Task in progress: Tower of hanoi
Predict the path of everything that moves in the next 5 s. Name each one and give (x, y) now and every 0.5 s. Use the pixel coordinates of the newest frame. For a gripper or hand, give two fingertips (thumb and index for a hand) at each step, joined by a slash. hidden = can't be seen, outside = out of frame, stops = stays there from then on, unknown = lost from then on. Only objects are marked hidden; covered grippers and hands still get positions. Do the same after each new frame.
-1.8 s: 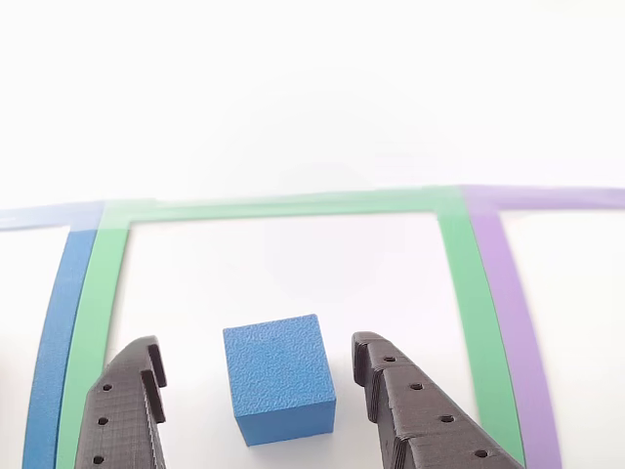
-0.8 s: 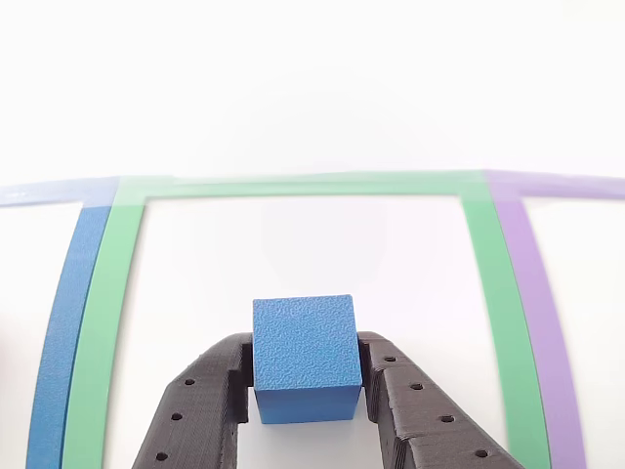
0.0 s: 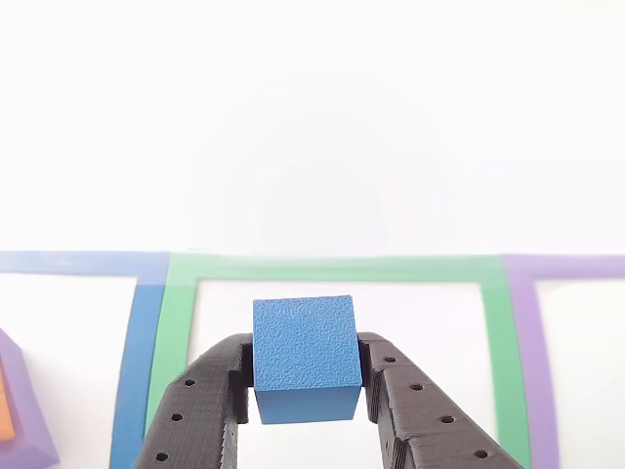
blue cube: (306, 359) (306, 359) (306, 359) (306, 359) (306, 359) (306, 359) (306, 359) (305, 362) (305, 367) (305, 372) (306, 379)
green block: hidden (114, 344) (218, 286) (286, 274) (294, 319) (290, 374) (286, 429) (290, 433) (295, 425) (301, 417) (303, 420)
orange block: (0, 386) (101, 352) (216, 290) (279, 279) hidden hidden hidden hidden hidden (285, 437) (284, 441)
purple block: (0, 403) (110, 362) (217, 301) (277, 291) hidden hidden hidden hidden hidden (281, 464) (280, 467)
robot gripper: (249, 335)/(359, 334) (249, 335)/(359, 334) (249, 335)/(359, 334) (249, 335)/(359, 334) (249, 335)/(359, 334) (249, 335)/(359, 334) (249, 335)/(359, 334) (241, 335)/(359, 334) (232, 335)/(358, 334) (223, 335)/(358, 334) (167, 337)/(357, 334)

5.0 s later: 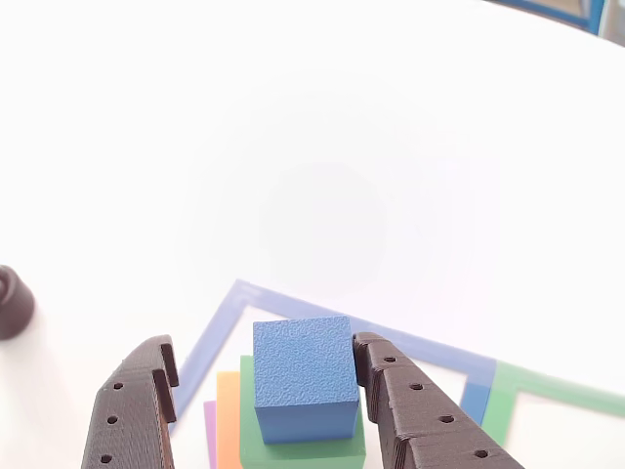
blue cube: (306, 379) (286, 448) (347, 346) (282, 282) (277, 298) (267, 305) (204, 298) (113, 292) (21, 286) hidden hidden
green block: (303, 420) (285, 463) (346, 358) (284, 298) (287, 318) (292, 329) (238, 317) (152, 300) (66, 283) (3, 295) hidden
orange block: (284, 441) (270, 467) (334, 362) (277, 307) (285, 333) (302, 350) (259, 335) (182, 310) (104, 284) (39, 291) (0, 304)
purple block: (280, 467) (268, 467) (330, 375) (276, 322) (293, 354) (317, 373) (281, 353) (213, 318) (145, 283) (82, 284) (29, 290)
robot gripper: (167, 337)/(357, 334) (181, 336)/(357, 334) (309, 339)/(357, 334) stops

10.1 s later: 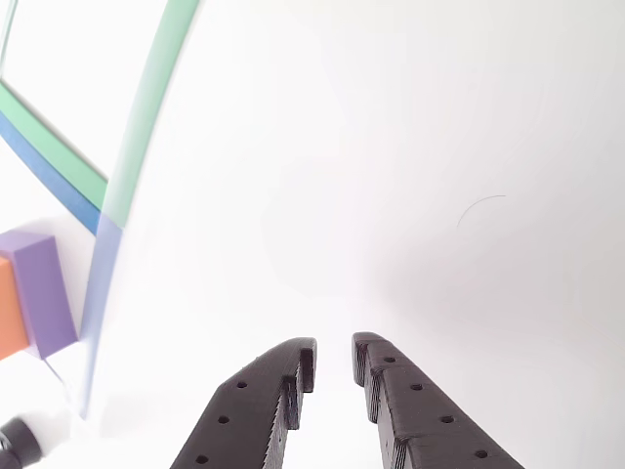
purple block: (24, 294) (24, 294) (24, 294) (24, 294) (24, 294) (24, 294) (24, 294) (24, 294) (24, 294) (0, 265) hidden
human hand: outside outside outside outside (11, 313)/(0, 303) outside (3, 315)/(0, 305) outside (10, 338)/(0, 313) (21, 252)/(0, 264) outside

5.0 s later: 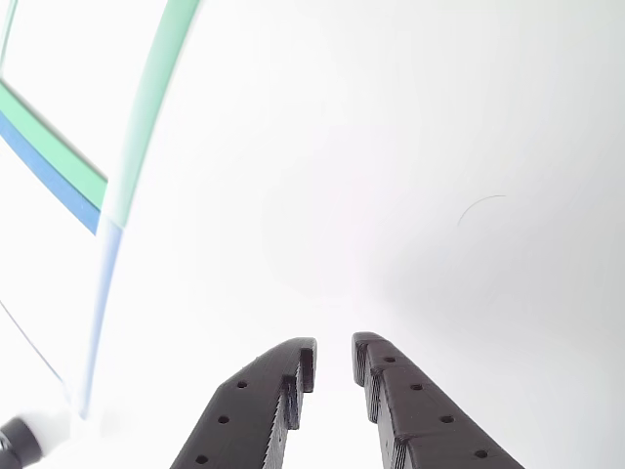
purple block: hidden hidden hidden hidden hidden hidden hidden hidden hidden (594, 97) (518, 340)

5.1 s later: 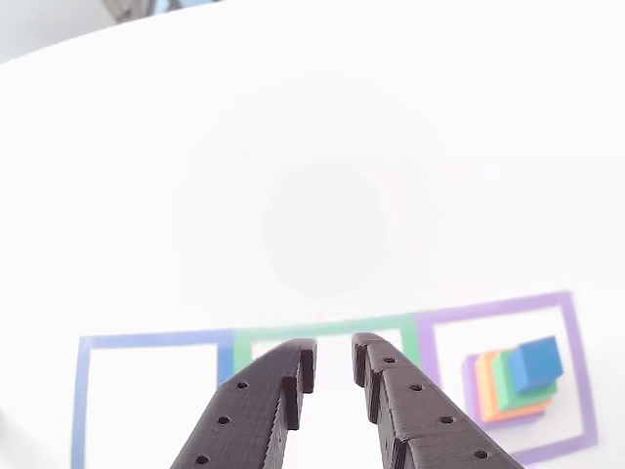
blue cube: (534, 365) (416, 300) (300, 292) (222, 320) (155, 348) (193, 353) (230, 351) (265, 346) (286, 352) (299, 366) (305, 366)
green block: (523, 377) (410, 312) (301, 309) (231, 342) (173, 376) (208, 390) (242, 396) (272, 392) (291, 397) (306, 412) (321, 411)
orange block: (513, 384) (403, 320) (300, 317) (238, 354) (186, 393) (217, 412) (249, 418) (277, 412) (293, 416) (305, 430) (318, 428)
purple block: (503, 389) (396, 326) (298, 327) (242, 367) (194, 407) (224, 428) (253, 437) (278, 432) (292, 435) (303, 449) (315, 449)
robot gripper: (312, 340)/(357, 334) (281, 337)/(357, 334) (103, 345)/(357, 334) (86, 348)/(357, 334) (74, 350)/(357, 334) (74, 350)/(357, 334) (74, 350)/(357, 334) (87, 348)/(357, 334) (98, 346)/(357, 334) (147, 339)/(358, 334) (232, 336)/(359, 334)

